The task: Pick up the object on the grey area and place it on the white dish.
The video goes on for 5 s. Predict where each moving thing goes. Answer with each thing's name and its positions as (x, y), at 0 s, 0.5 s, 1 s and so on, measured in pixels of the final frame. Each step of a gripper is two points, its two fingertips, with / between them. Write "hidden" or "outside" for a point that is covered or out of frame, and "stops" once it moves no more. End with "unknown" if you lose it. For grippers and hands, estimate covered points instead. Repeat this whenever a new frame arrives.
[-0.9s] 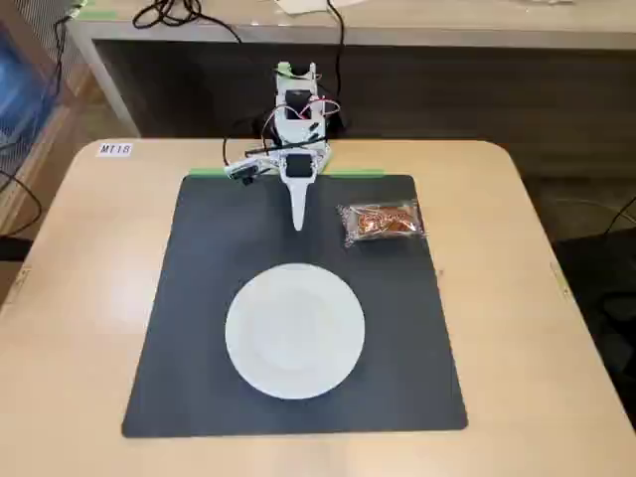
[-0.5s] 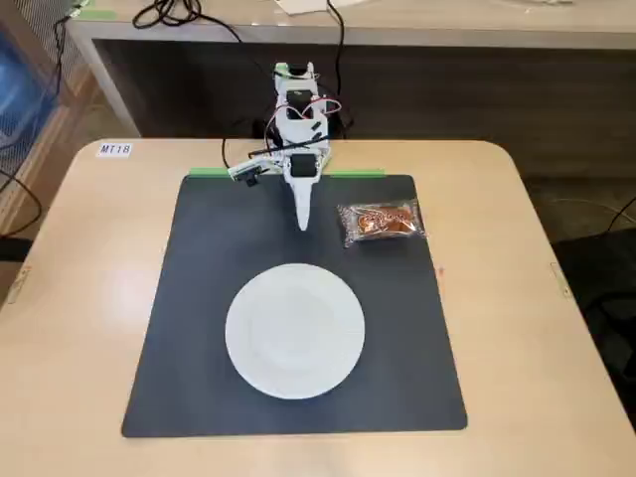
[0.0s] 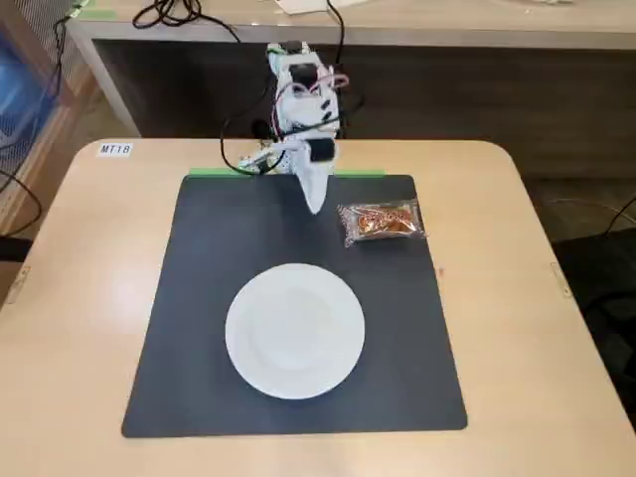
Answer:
brown pastry in clear wrapper: (383, 222) (383, 222) (383, 222) (383, 222) (383, 222) (383, 222) (383, 222) (383, 224) (388, 237) (311, 288) (303, 317)
white robot gripper: (315, 213)/(314, 210) (393, 182)/(389, 179) (413, 201)/(408, 194) (390, 222)/(389, 204) (383, 240)/(384, 206) (386, 250)/(384, 204) (386, 254)/(384, 211) (386, 242)/(384, 217) (400, 257)/(389, 232) (320, 307)/(316, 284) (307, 333)/(304, 310)

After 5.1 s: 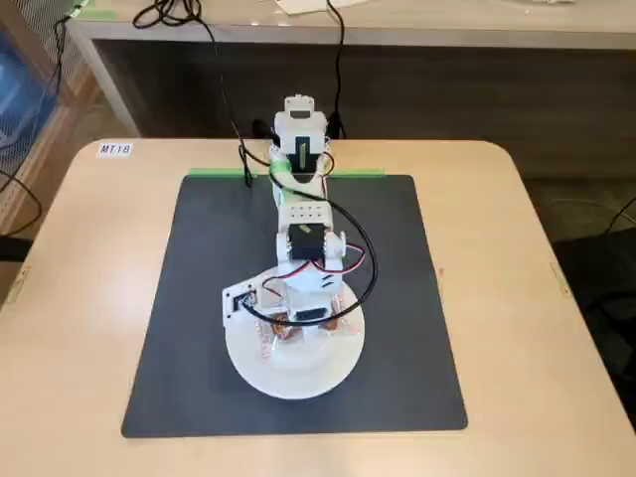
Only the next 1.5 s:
white robot gripper: (309, 336)/(306, 313) (312, 322)/(306, 286) (303, 240)/(301, 227) (297, 220)/(297, 216)

